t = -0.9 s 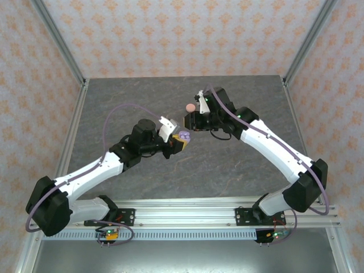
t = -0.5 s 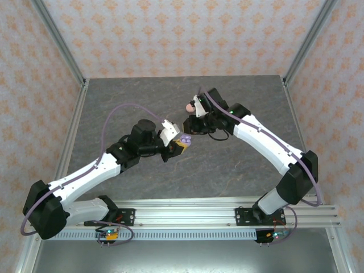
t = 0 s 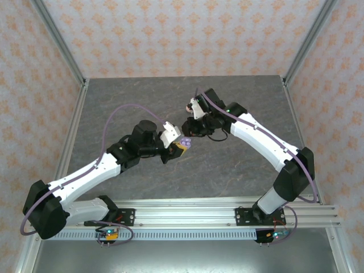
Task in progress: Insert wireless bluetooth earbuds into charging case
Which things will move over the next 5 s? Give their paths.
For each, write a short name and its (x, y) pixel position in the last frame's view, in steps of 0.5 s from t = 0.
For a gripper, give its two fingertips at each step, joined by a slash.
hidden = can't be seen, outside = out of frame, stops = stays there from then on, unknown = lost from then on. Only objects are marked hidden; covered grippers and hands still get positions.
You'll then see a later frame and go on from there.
purple earbud charging case: (185, 142) (184, 140) (183, 139) (178, 132) (184, 133) (192, 136) hidden (193, 140) stops
left gripper: (187, 148)/(180, 142) (185, 146)/(179, 139) (184, 143)/(177, 136) (182, 136)/(176, 129) (187, 135)/(183, 128) (196, 138)/(191, 131) (197, 141)/(193, 135) (194, 142)/(193, 133) (172, 136)/(169, 127) (152, 130)/(140, 125) (135, 125)/(104, 126)
right gripper: (185, 134)/(183, 129) (187, 134)/(185, 128) (188, 134)/(188, 127) (214, 131)/(215, 124) (217, 133)/(218, 126) (216, 133)/(218, 126) (216, 133)/(217, 127) (217, 134)/(219, 127) (229, 140)/(229, 133) (242, 142)/(247, 137) (255, 137)/(277, 139)

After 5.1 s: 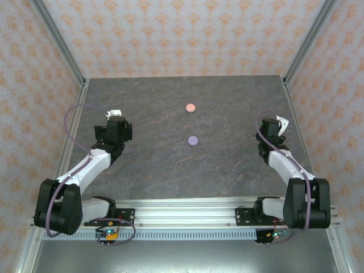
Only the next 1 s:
left gripper: (131, 125)/(97, 126) (133, 125)/(102, 127) (135, 126)/(106, 128)
right gripper: (257, 136)/(283, 140) (254, 127)/(279, 134) (254, 122)/(278, 130)

